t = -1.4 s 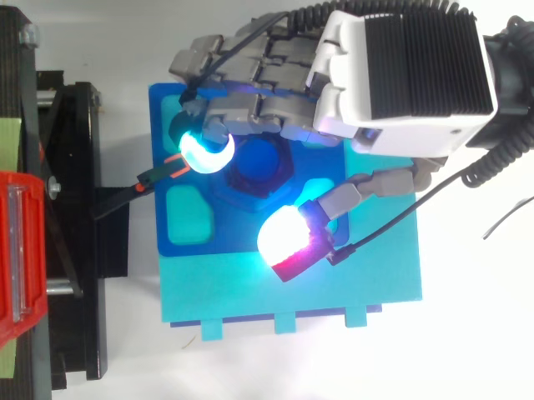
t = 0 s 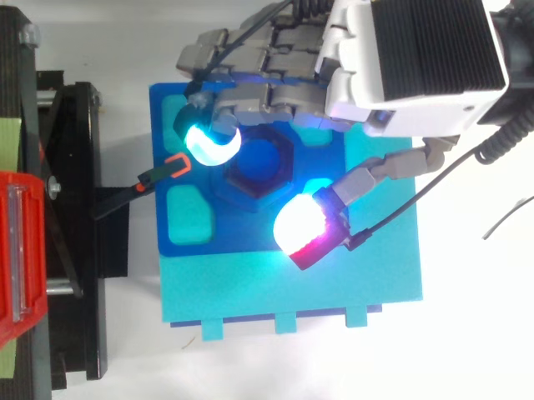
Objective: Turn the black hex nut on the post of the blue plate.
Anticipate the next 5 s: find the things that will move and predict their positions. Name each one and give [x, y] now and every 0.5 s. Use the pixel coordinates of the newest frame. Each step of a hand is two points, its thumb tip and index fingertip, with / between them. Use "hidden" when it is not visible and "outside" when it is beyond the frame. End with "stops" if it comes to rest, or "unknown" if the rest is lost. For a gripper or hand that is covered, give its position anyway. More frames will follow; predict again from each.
five-fingered robot hand: [293, 225]/[214, 150] [302, 219]/[221, 143] [310, 213]/[229, 137] [319, 211]/[236, 133] [328, 212]/[244, 134] [336, 216]/[251, 136] [340, 221]/[252, 139] [346, 221]/[257, 140] [355, 219]/[265, 136] [365, 218]/[280, 134] [374, 227]/[299, 145]

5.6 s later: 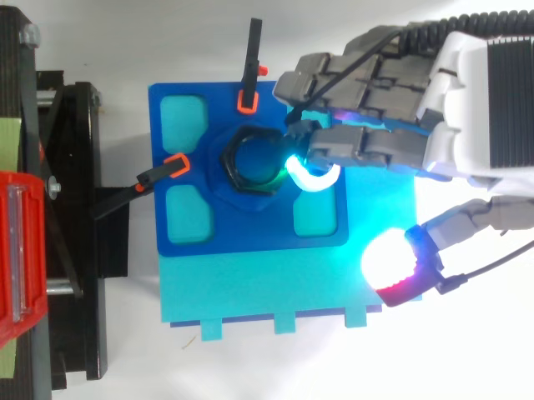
five-fingered robot hand: [382, 259]/[314, 176] [374, 277]/[293, 181] [339, 299]/[241, 212] [294, 290]/[184, 231] [282, 267]/[177, 209] [286, 251]/[194, 188] [293, 241]/[207, 177] [300, 230]/[212, 165] [307, 219]/[215, 154] [310, 207]/[219, 142] [316, 196]/[227, 129]

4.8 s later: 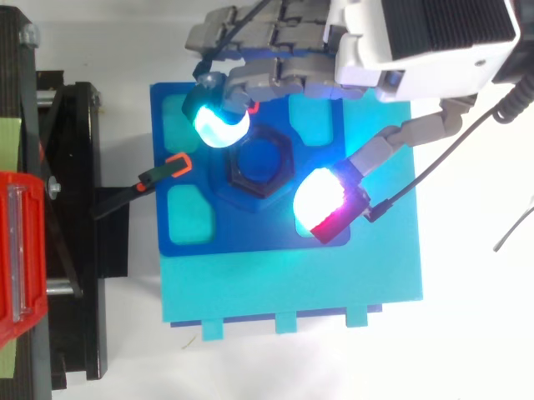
five-fingered robot hand: [313, 199]/[223, 132] [320, 191]/[233, 123] [334, 194]/[242, 125] [356, 204]/[265, 130] [383, 218]/[298, 138] [422, 239]/[332, 141] [376, 279]/[282, 179] [322, 309]/[232, 215] [306, 313]/[218, 229] [286, 294]/[198, 235] [279, 273]/[192, 223]

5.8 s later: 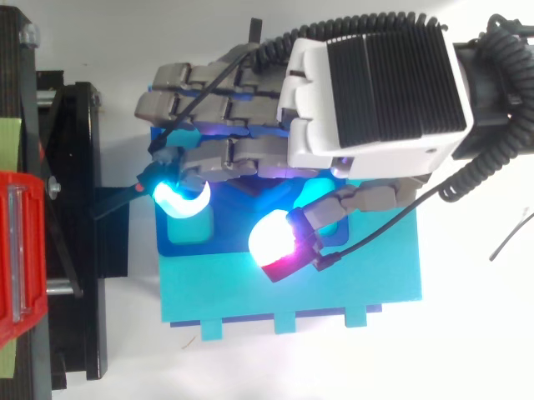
five-fingered robot hand: [268, 238]/[184, 202] [272, 236]/[193, 184] [277, 234]/[202, 166] [284, 231]/[209, 153] [294, 224]/[213, 148] [305, 221]/[216, 146] [318, 224]/[219, 146] [333, 226]/[228, 141] [346, 226]/[239, 133] [358, 226]/[250, 127] [365, 233]/[256, 127]

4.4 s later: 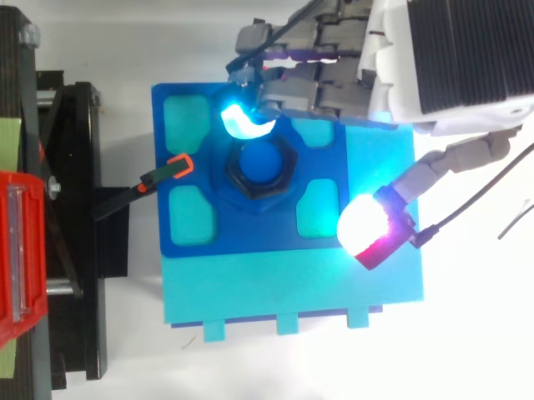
five-fingered robot hand: [357, 225]/[249, 127] [363, 231]/[255, 127] [375, 247]/[264, 140] [384, 256]/[271, 149] [391, 252]/[274, 156] [367, 260]/[248, 195] [317, 294]/[206, 252] [291, 301]/[185, 262] [274, 285]/[173, 247] [280, 258]/[191, 213] [287, 243]/[207, 187]

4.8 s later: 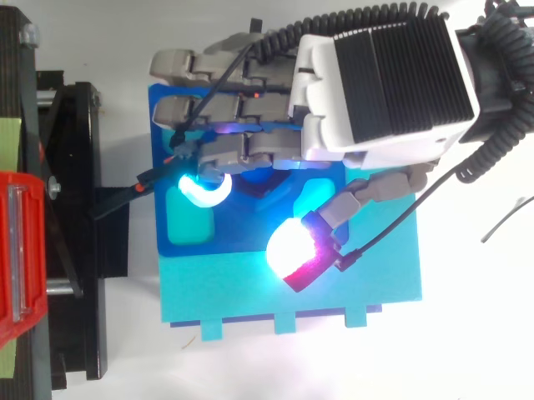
five-fingered robot hand: [285, 248]/[206, 193] [288, 234]/[209, 178] [292, 221]/[212, 166] [296, 210]/[216, 157] [300, 198]/[220, 146] [309, 191]/[223, 138] [312, 187]/[225, 134] [321, 185]/[233, 128] [336, 185]/[252, 127] [353, 191]/[272, 129] [361, 211]/[274, 138]

